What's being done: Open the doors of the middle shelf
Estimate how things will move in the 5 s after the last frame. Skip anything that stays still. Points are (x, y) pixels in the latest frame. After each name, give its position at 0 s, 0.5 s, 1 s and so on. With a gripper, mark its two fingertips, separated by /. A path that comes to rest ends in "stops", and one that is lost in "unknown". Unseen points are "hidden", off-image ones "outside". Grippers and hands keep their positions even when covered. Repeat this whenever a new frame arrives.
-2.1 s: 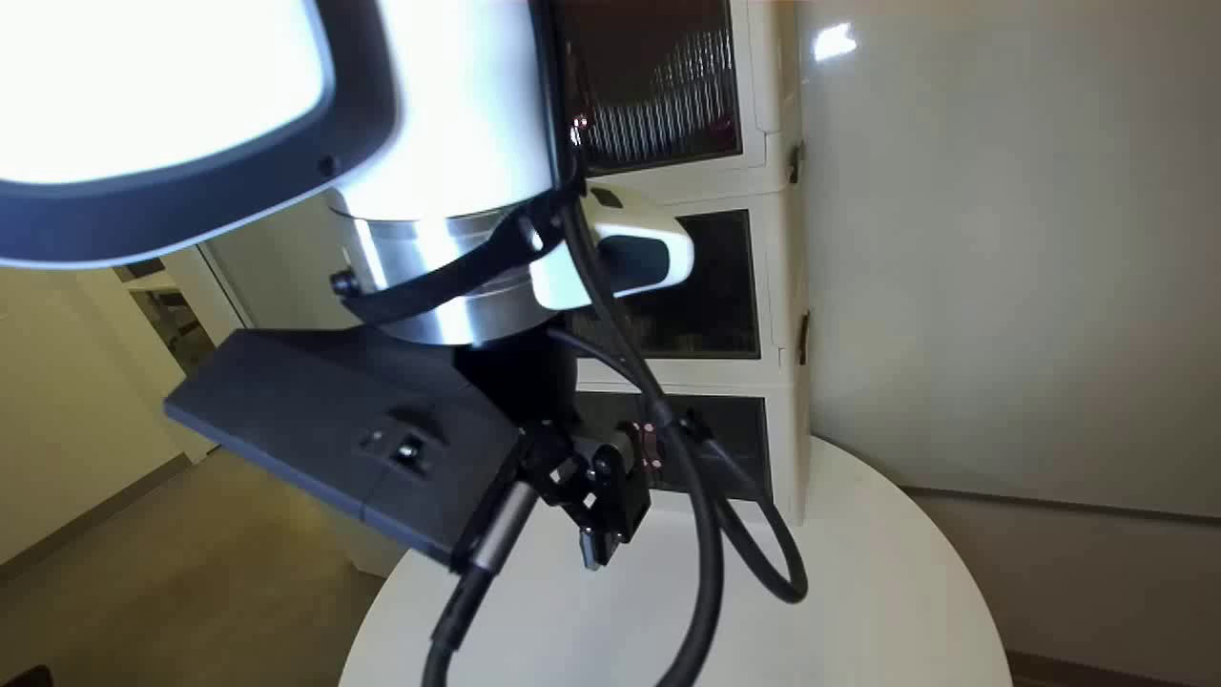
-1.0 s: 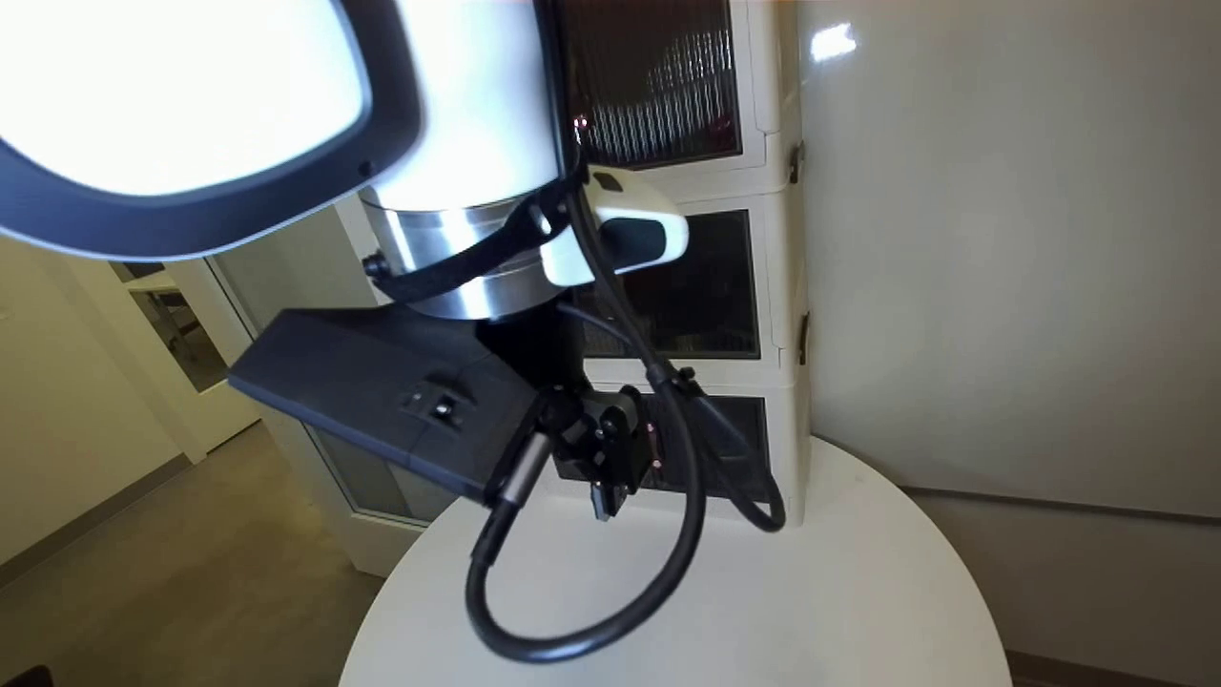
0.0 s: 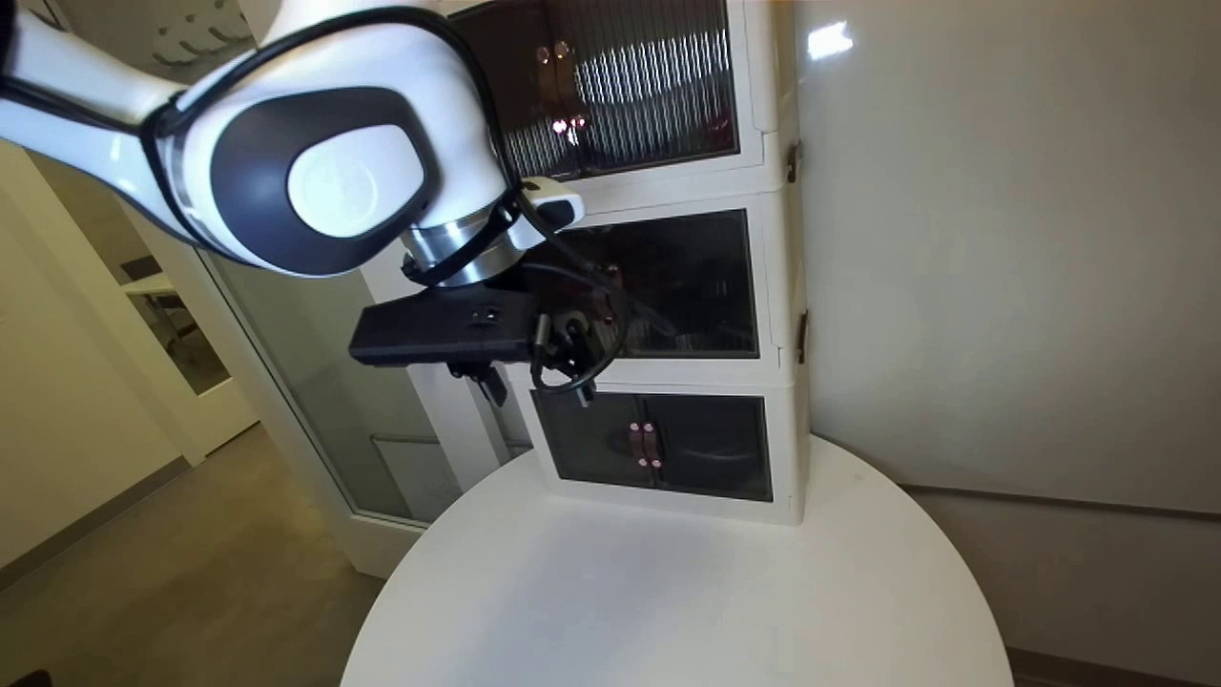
gripper: (585, 398)/(508, 400) (581, 361)/(516, 380) (596, 298)/(543, 331) (582, 300)/(536, 327) (590, 275)/(554, 299) (609, 298)/(579, 316) (616, 305)/(589, 317) (612, 297)/(586, 307) (614, 293)/(600, 298) (600, 290)/(599, 290) (598, 291)/(597, 291)

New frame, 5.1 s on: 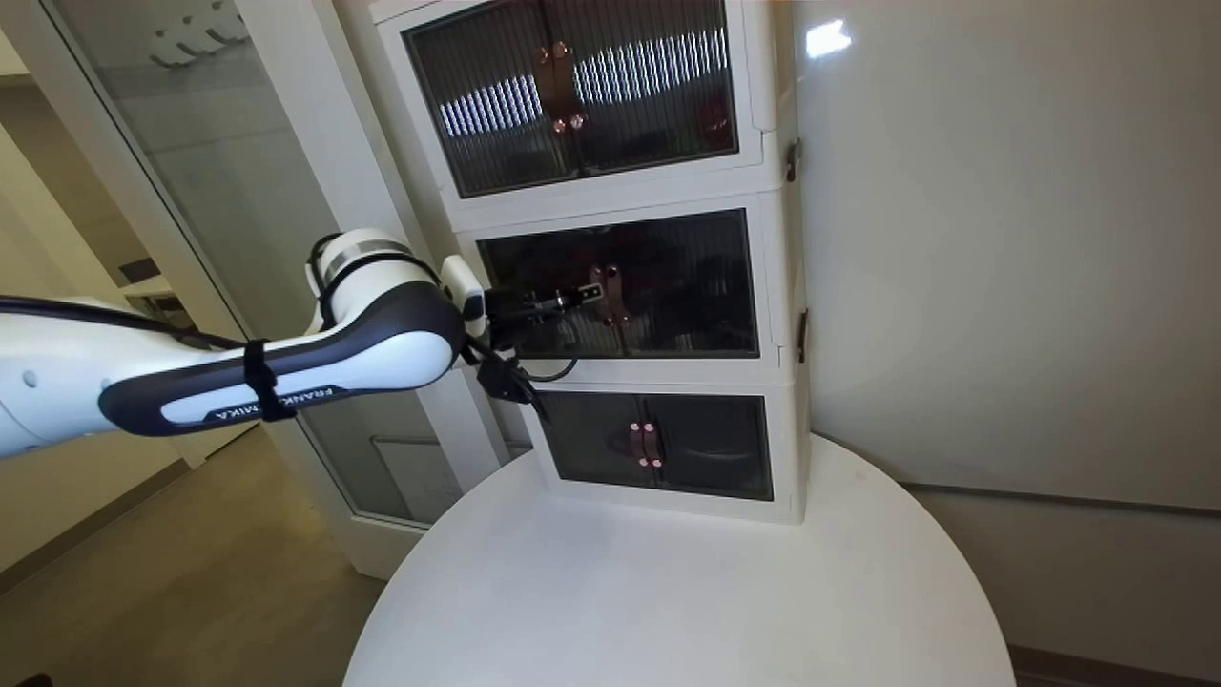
left-hinged dark ribbed cabinet door: (553, 294) (550, 296) (547, 298) (543, 302) (531, 309) (512, 318) (493, 327) (476, 334) (454, 340) stops
gripper: (597, 291)/(596, 291) (593, 294)/(592, 294) (589, 296)/(588, 297) (579, 302)/(578, 302) (560, 315)/(559, 315) (522, 336)/(521, 337) (479, 352)/(477, 352) (458, 358)/(457, 358) (451, 367)/(448, 367) (444, 511)/(410, 508) (455, 546)/(379, 539)

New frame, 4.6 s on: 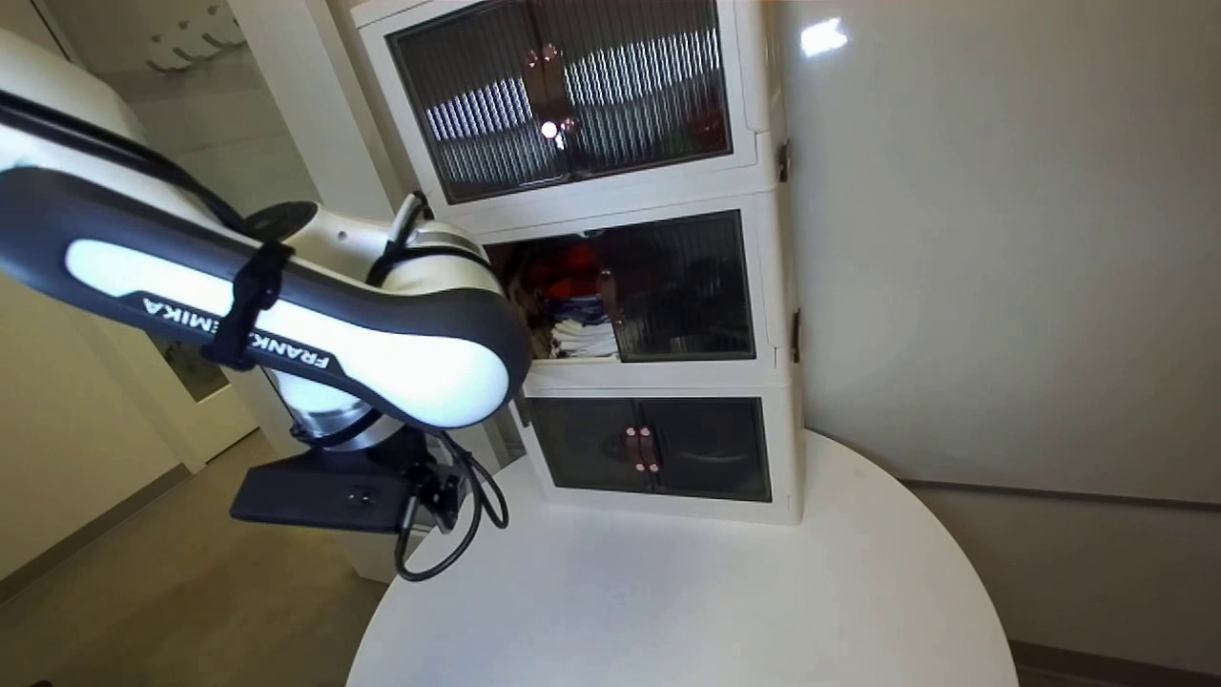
gripper: (446, 526)/(404, 522) (459, 543)/(380, 536) (494, 528)/(415, 525) (541, 526)/(462, 530) (591, 478)/(514, 490) (628, 396)/(555, 410) (639, 328)/(568, 339) (649, 299)/(578, 311) (645, 298)/(575, 308) (639, 323)/(575, 335) (635, 304)/(576, 321)

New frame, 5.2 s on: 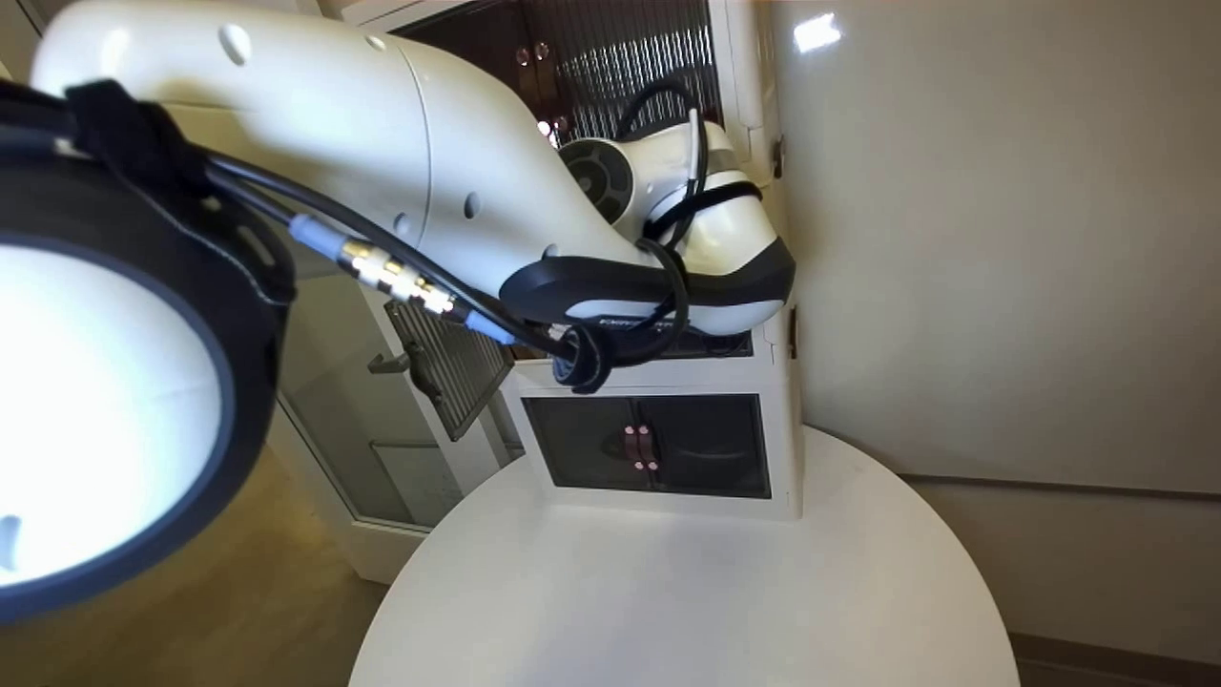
right-hinged dark ribbed cabinet door: (674, 288) (674, 288) (674, 288) (674, 288) (674, 288) (674, 288) (673, 290) (672, 296) (674, 303) (681, 311) (696, 319)
gripper: (634, 304)/(584, 319) (621, 305)/(604, 311) (611, 308)/(609, 309) (611, 308)/(609, 309) (612, 309)/(610, 310) (614, 310)/(612, 311) (613, 315)/(611, 316) (612, 327)/(610, 328) (623, 339)/(621, 340) (639, 353)/(637, 354) (676, 367)/(673, 368)

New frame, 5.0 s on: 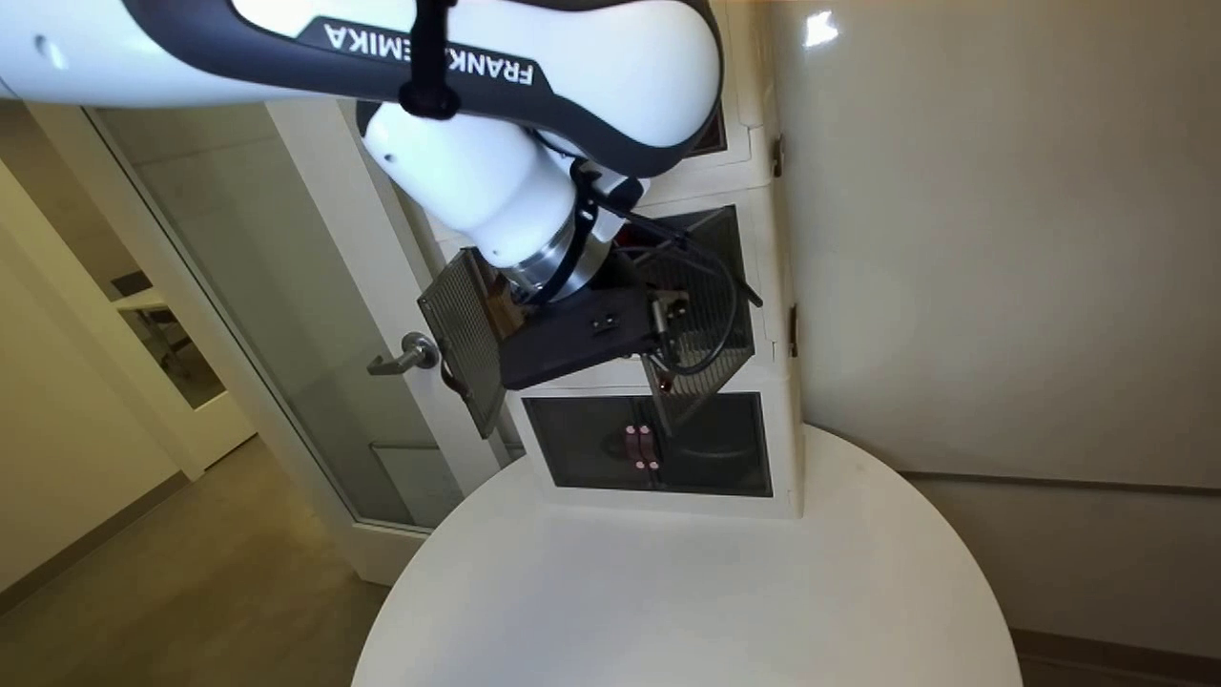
right-hinged dark ribbed cabinet door: (696, 319) (728, 326) (745, 325) (763, 324) (782, 322) (762, 322) (743, 322) (727, 322) stops
gripper: (676, 367)/(673, 368) (738, 375)/(735, 376) (761, 377)/(758, 377) (809, 391)/(784, 391) (863, 413)/(787, 410) (778, 428)/(696, 413) (703, 468)/(626, 445) (589, 531)/(513, 506) (561, 557)/(478, 543) (593, 494)/(507, 502) (618, 412)/(533, 432)

